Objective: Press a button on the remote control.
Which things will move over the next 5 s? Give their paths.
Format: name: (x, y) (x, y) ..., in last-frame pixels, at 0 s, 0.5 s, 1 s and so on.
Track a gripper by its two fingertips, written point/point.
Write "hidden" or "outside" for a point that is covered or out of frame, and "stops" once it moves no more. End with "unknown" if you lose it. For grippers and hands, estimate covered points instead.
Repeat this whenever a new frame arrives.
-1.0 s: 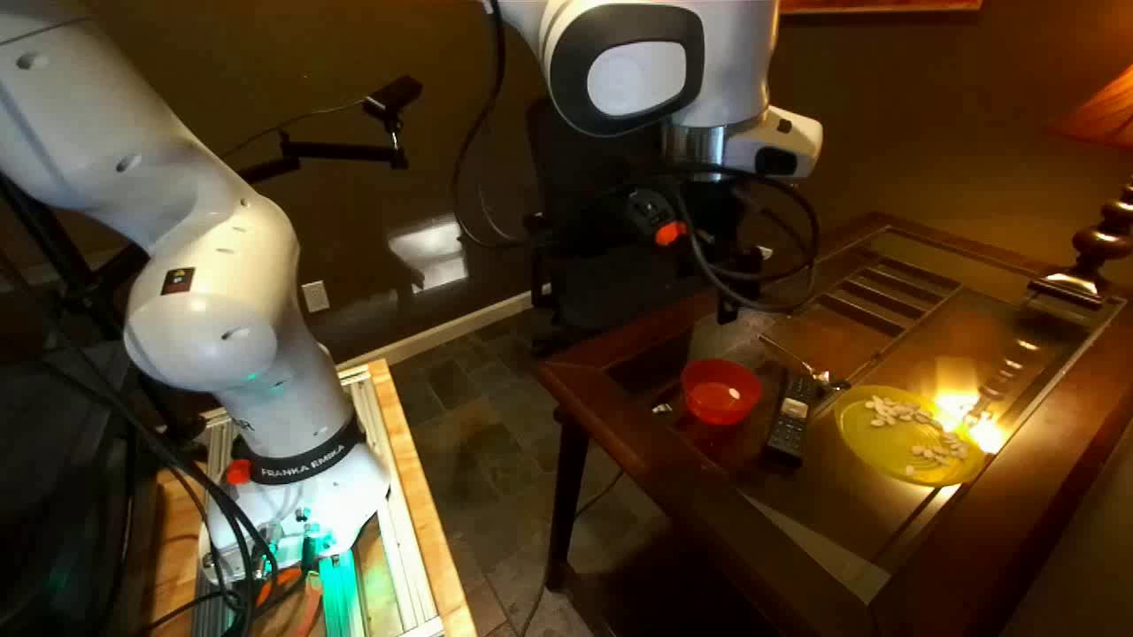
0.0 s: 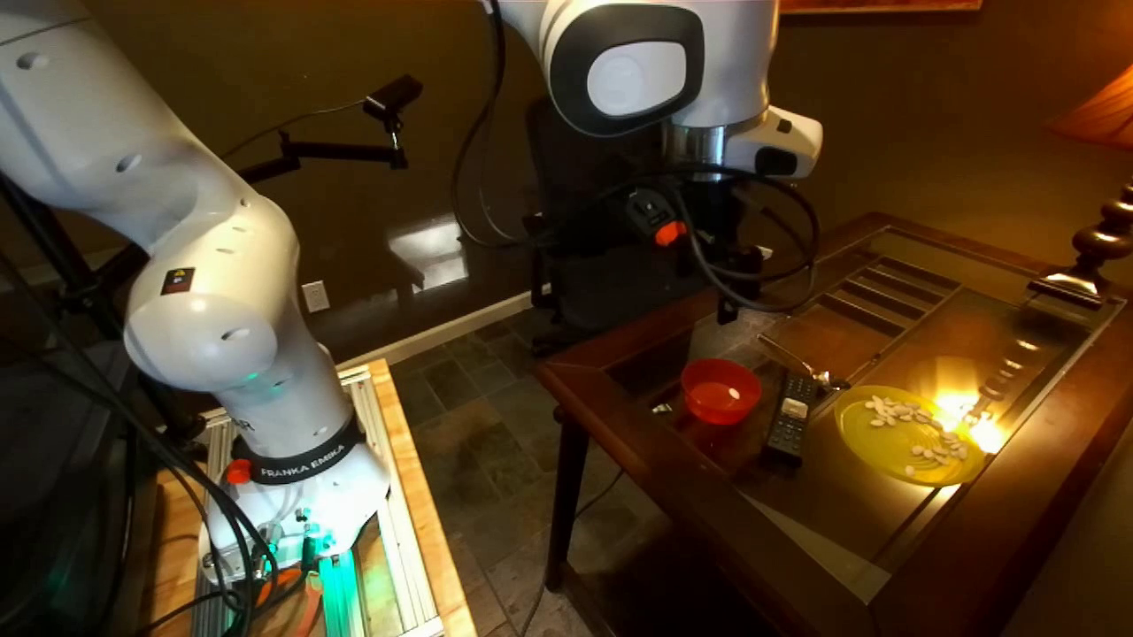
gripper: (729, 320)/(689, 279) (720, 318)/(696, 292) (754, 355)/(751, 352) (783, 444)/(783, 444) (789, 441)/(789, 441) (759, 423)/(758, 423) (754, 438)/(753, 437) (767, 444)/(766, 444) stops

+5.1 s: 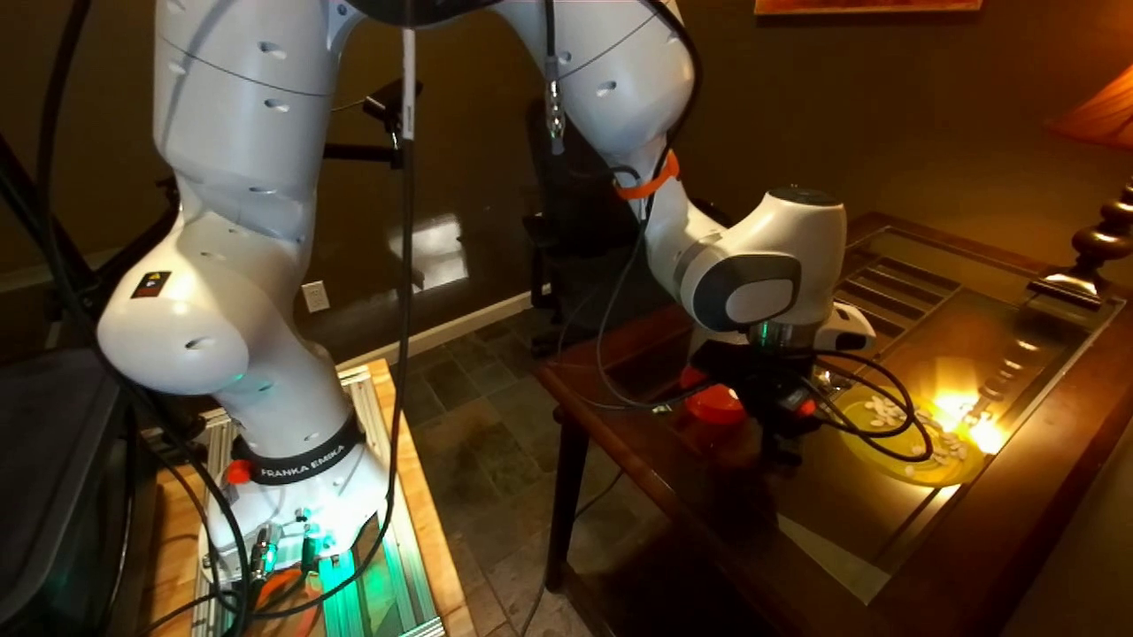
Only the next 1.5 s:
gripper: (772, 446)/(771, 446) (774, 445)/(774, 445) (785, 419)/(785, 419) (767, 367)/(748, 357)

